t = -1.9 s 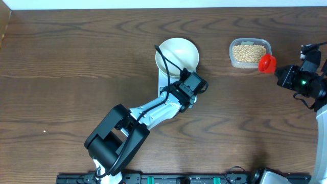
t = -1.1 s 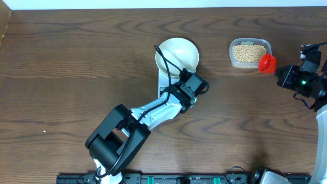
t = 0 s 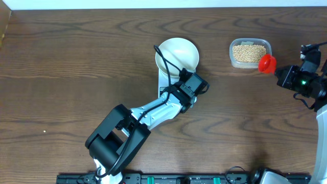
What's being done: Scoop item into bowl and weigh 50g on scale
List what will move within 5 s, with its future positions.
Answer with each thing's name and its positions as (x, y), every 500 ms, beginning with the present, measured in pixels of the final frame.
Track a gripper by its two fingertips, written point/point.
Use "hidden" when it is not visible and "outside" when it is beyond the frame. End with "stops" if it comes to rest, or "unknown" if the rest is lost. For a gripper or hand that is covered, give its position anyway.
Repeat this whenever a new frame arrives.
red measuring scoop: (268, 64) (268, 64) (268, 64) (268, 64) (269, 62) (272, 56) (279, 43) (281, 43) (279, 45) (278, 47) (278, 47)
robot's left gripper: (180, 92)/(180, 92) (179, 92)/(180, 93) (177, 91)/(178, 91) (176, 91)/(177, 91) (166, 91)/(167, 92) (119, 69)/(119, 69) (89, 44)/(90, 44) (99, 51)/(100, 50) (150, 74)/(151, 74) (173, 92)/(174, 92) (177, 92)/(178, 92)
robot's right gripper: (277, 71)/(277, 71) (277, 71)/(277, 71) (277, 71)/(277, 71) (277, 71)/(277, 71) (277, 71)/(277, 71) (279, 66)/(279, 66) (288, 49)/(288, 49) (288, 50)/(288, 50) (286, 54)/(286, 54) stops

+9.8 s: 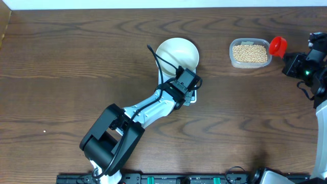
red measuring scoop: (278, 47) (278, 47) (278, 48) (278, 48) (278, 48) (278, 48) (278, 48) (278, 48) (278, 48) (278, 48) (283, 37)
robot's left gripper: (179, 92)/(180, 92) (181, 93)/(182, 93) (181, 93)/(181, 93) (180, 93)/(181, 93) (179, 93)/(180, 93) (179, 93)/(180, 93) (180, 92)/(181, 93) (181, 92)/(182, 93) (180, 92)/(181, 93) (175, 88)/(175, 89) (112, 56)/(113, 56)

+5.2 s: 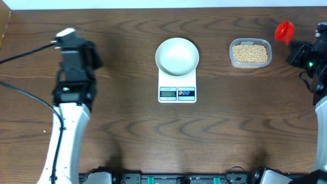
red measuring scoop: (285, 33) (288, 26) (294, 16) (297, 20) (297, 33) (298, 34) (297, 35) (296, 37) (296, 39) (293, 40) (286, 43)
robot's left gripper: (77, 51)/(78, 50) (74, 53)/(84, 47) (95, 63)/(108, 62) (93, 64)/(117, 64) (93, 64)/(117, 64) (114, 75)/(135, 85) (142, 82)/(157, 101) stops
robot's right gripper: (292, 41)/(292, 41) (292, 39)/(292, 39) (303, 22)/(303, 22) (301, 33)/(301, 33) (302, 40)/(302, 40) (303, 41)/(303, 41) (302, 43)/(302, 43) (301, 45)/(301, 45) (301, 45)/(301, 45) (300, 47)/(300, 47) (292, 49)/(292, 49)

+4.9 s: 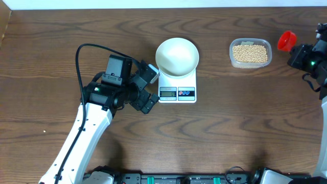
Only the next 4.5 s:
red measuring scoop: (287, 42) (279, 44) (271, 46) (264, 48) (260, 50) (256, 53) (254, 54) (255, 55) stops
robot's right gripper: (294, 49)/(294, 49) (286, 41)/(286, 41) (271, 48)/(271, 48) (271, 48)/(271, 48) (269, 52)/(269, 52) (263, 55)/(263, 55) (253, 58)/(253, 58) (250, 58)/(250, 58) (262, 58)/(262, 58) (268, 57)/(268, 57)

